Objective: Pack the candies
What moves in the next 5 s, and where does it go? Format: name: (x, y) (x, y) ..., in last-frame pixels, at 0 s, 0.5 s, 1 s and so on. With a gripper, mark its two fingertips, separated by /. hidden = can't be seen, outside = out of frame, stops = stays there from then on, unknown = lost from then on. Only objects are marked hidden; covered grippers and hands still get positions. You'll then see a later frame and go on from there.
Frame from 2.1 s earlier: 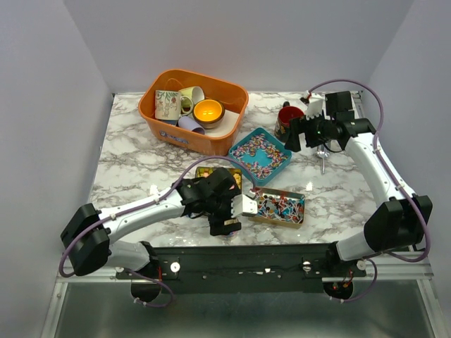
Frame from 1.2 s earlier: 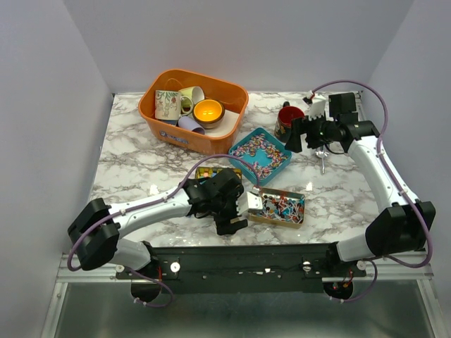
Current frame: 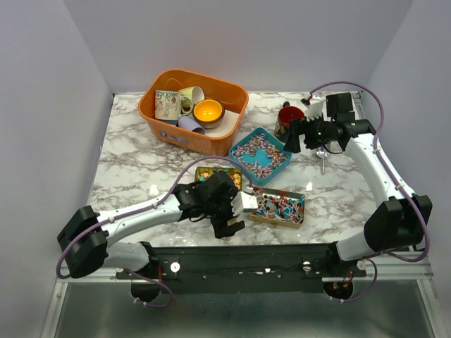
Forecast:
robot's left gripper: (230, 212)/(233, 235) (224, 188)/(236, 208) (162, 166)/(184, 165) (142, 176)/(162, 169) (139, 177)/(160, 169) (150, 177)/(170, 172) (183, 181)/(199, 185) (211, 207)/(225, 222) (221, 226)/(236, 242) (221, 222)/(238, 235) (220, 214)/(237, 230)
robot's right gripper: (285, 148)/(304, 142) (287, 144)/(298, 136) (240, 208)/(236, 196) (227, 231)/(220, 218) (229, 231)/(221, 219) (227, 232)/(220, 220) (235, 202)/(234, 186) (264, 194)/(269, 174) (268, 178)/(276, 159) (266, 175)/(273, 156) (262, 172)/(269, 152)

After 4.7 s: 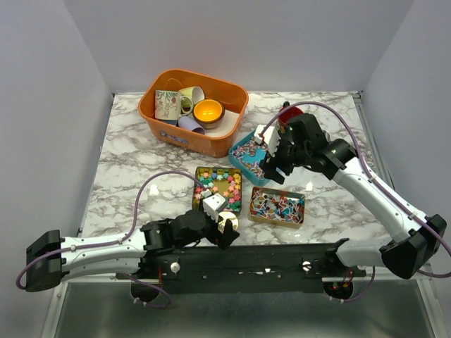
glass jar with gold lid: (226, 224) (226, 224) (229, 224) (236, 223) (250, 225) (256, 226) (256, 223) (256, 222) stops
robot's left gripper: (222, 219)/(238, 234) (218, 212)/(235, 227) (208, 235)/(225, 251) (222, 227)/(238, 243) (239, 221)/(253, 240) (253, 215)/(263, 237) (247, 216)/(257, 238) (253, 215)/(262, 237) (250, 211)/(260, 234) stops
robot's right gripper: (264, 176)/(271, 156) (262, 171)/(269, 152) (265, 170)/(272, 150) (268, 173)/(275, 152) (273, 183)/(280, 162) (277, 179)/(285, 161) (278, 207)/(277, 185) (268, 226)/(258, 206) (257, 225)/(249, 206) (254, 225)/(247, 207) (261, 214)/(256, 195)

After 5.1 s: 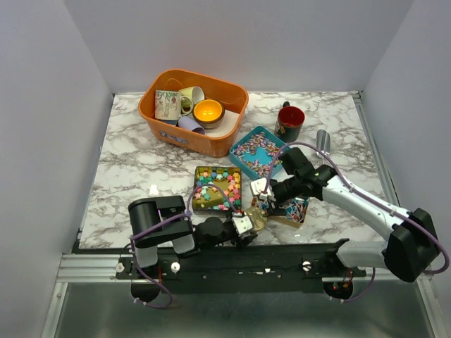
robot's right gripper: (263, 216)/(257, 197) (265, 222)/(255, 205) (273, 227)/(263, 211) (269, 219)/(261, 200) (268, 223)/(255, 205) (276, 228)/(263, 209) (281, 226)/(273, 204) (265, 221)/(252, 200) (265, 223)/(252, 204) (261, 225)/(256, 205) (263, 230)/(264, 207)

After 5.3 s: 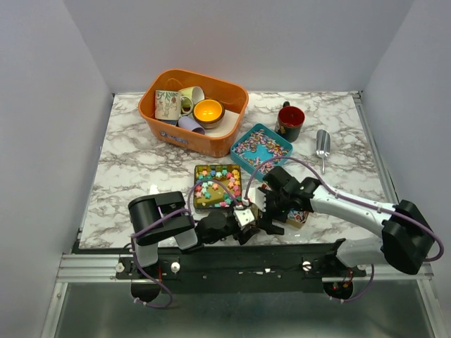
robot's right gripper: (267, 232)/(268, 209) (275, 224)/(273, 198) (259, 213)/(252, 191) (265, 222)/(254, 202) (280, 233)/(271, 210) (278, 220)/(271, 197) (264, 223)/(253, 203) (272, 227)/(261, 205) (289, 245)/(281, 222) (267, 220)/(260, 198) (266, 222)/(256, 202)

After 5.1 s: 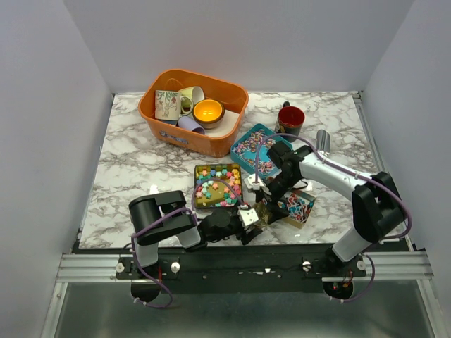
robot's right gripper: (267, 223)/(256, 203) (276, 228)/(266, 206) (287, 242)/(280, 220) (269, 219)/(262, 198) (267, 223)/(258, 203) (276, 228)/(268, 205) (278, 230)/(271, 208) (284, 245)/(276, 224) (278, 216)/(272, 194) (269, 217)/(260, 197) (271, 221)/(261, 201)

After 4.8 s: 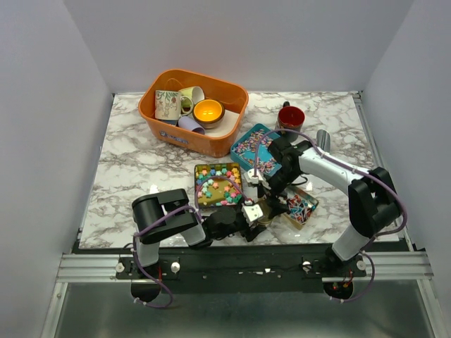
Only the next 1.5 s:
robot's right gripper: (268, 217)/(258, 198) (275, 223)/(265, 202) stops

